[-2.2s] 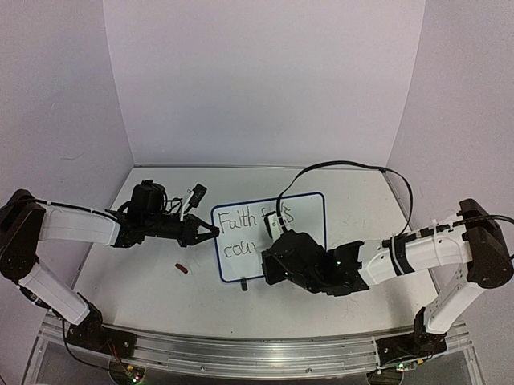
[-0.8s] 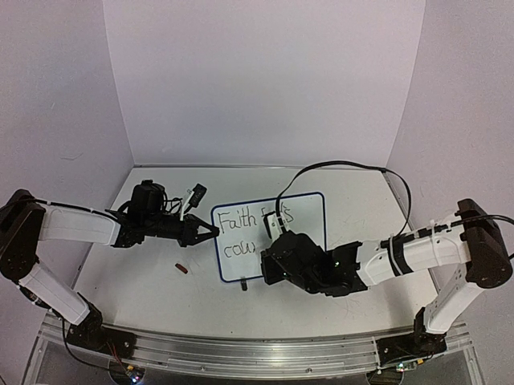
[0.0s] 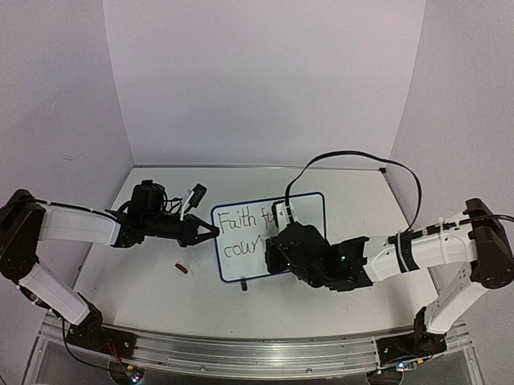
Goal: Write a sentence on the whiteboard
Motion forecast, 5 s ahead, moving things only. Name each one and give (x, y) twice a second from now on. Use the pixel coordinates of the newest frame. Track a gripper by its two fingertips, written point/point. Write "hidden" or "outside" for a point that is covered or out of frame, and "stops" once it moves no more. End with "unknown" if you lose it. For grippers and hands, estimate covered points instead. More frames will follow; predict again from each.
white marker pen: (271, 242) (272, 251) (276, 250) (273, 250) (271, 252) (272, 255) (273, 256) (276, 253) stops
right gripper: (266, 241)/(268, 238) (267, 250)/(270, 247) (271, 250)/(273, 246) (268, 249)/(270, 246) (266, 251)/(268, 248) (267, 254)/(269, 251) (268, 254)/(270, 251) (271, 251)/(273, 248) stops

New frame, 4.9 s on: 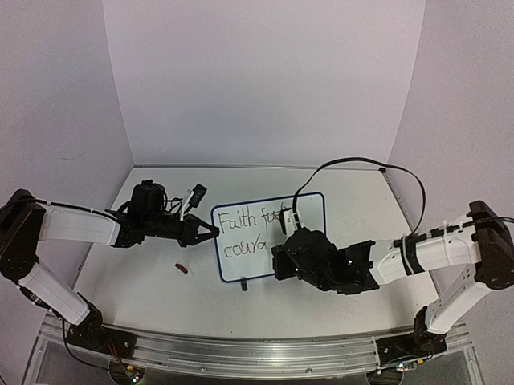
white marker pen: (276, 252) (283, 247) (286, 246) (284, 248) (279, 250) (281, 255) (283, 252) (284, 249) (282, 254) (280, 266) (283, 261)
right gripper: (271, 250)/(274, 247) (278, 245)/(280, 242) (281, 245)/(283, 242) (279, 247)/(282, 244) (274, 249)/(276, 245) (276, 254)/(278, 250) (278, 250)/(281, 247) (279, 247)/(281, 244) (277, 253)/(280, 250) (275, 265)/(277, 262) (278, 259)/(281, 256)

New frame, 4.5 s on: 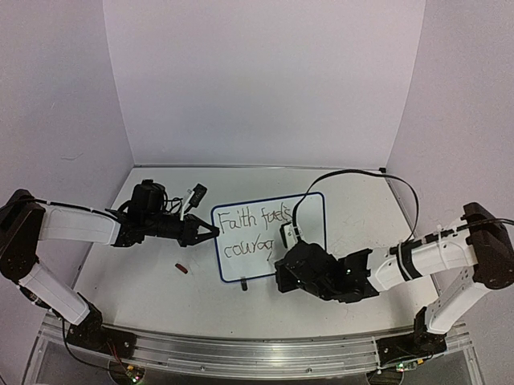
white marker pen: (279, 267) (283, 261) (287, 254) (291, 249) (294, 246) (289, 250) (288, 251) (293, 250) (298, 250) (300, 252) (302, 249)
right gripper: (275, 265)/(277, 262) (278, 259)/(281, 256) (282, 253)/(284, 249) (286, 248)/(288, 244) (290, 245)/(292, 242) (284, 248)/(286, 245) (284, 249)/(286, 246) (288, 249)/(291, 245) (293, 248)/(296, 245) (295, 251)/(297, 248) (298, 248)/(300, 244)

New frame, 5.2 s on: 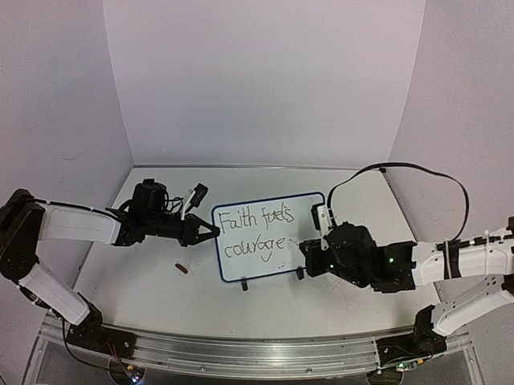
white marker pen: (304, 248) (300, 253) (300, 253) (303, 249) (315, 233) (329, 214) (329, 209) (325, 218) (324, 223) (326, 223) (307, 227)
red marker cap: (181, 268) (181, 268) (181, 268) (181, 268) (181, 268) (181, 268) (181, 268) (181, 268) (181, 268) (181, 268) (172, 245)
left gripper: (219, 229)/(219, 233) (219, 229)/(219, 233) (219, 229)/(219, 233) (219, 229)/(219, 233) (212, 221)/(212, 225) (197, 211)/(195, 216) (184, 254)/(171, 264) (189, 256)/(174, 271) (187, 263)/(176, 273) (184, 265)/(179, 271) (172, 242)/(170, 246)
right gripper: (299, 246)/(301, 243) (295, 251)/(297, 248) (295, 251)/(297, 248) (298, 247)/(300, 244) (310, 232)/(313, 229) (324, 214)/(327, 210) (323, 209)/(327, 205) (320, 218)/(324, 214) (319, 223)/(323, 219) (321, 223)/(324, 219) (303, 227)/(306, 223)

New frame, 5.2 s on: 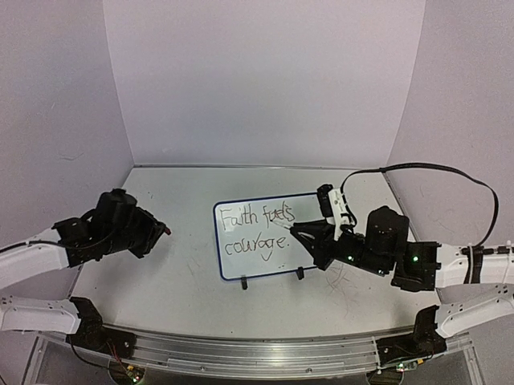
white marker pen: (294, 230) (206, 221) (200, 202) (196, 190) (194, 189) (188, 183) (179, 174) (171, 170) (173, 172) (247, 156) (360, 200)
red marker cap: (165, 229) (170, 175) (171, 170) (173, 167) (175, 168) (174, 166) (167, 159) (159, 155) (159, 159) (234, 145) (350, 193)
left gripper: (165, 225)/(163, 229) (168, 169)/(167, 174) (168, 164)/(168, 169) (170, 162)/(169, 167) (173, 163)/(172, 168) (172, 161)/(171, 166) (165, 154)/(164, 159) (157, 151)/(156, 155) (157, 154)/(157, 159) (172, 163)/(172, 179) (176, 160)/(173, 175)
right gripper: (290, 230)/(293, 226) (202, 221)/(206, 217) (196, 201)/(200, 197) (191, 189)/(196, 185) (190, 188)/(194, 184) (184, 182)/(189, 179) (175, 173)/(180, 169) (166, 168)/(171, 164) (167, 170)/(171, 166) (241, 156)/(246, 152) (355, 200)/(358, 197)

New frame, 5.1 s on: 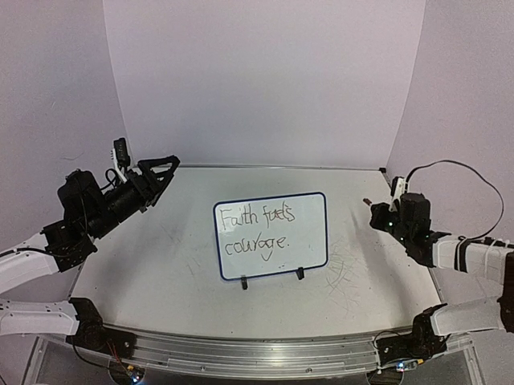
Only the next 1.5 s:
white marker pen: (376, 209) (373, 232) (365, 248) (358, 257)
red marker cap: (367, 201) (364, 226) (359, 237) (356, 242)
left gripper: (177, 159)/(173, 173) (180, 163)/(175, 178) (169, 135)/(159, 149) (160, 111)/(145, 124)
right gripper: (371, 208)/(373, 205) (368, 231)/(371, 228) (377, 223)/(376, 212) (385, 212)/(381, 195)

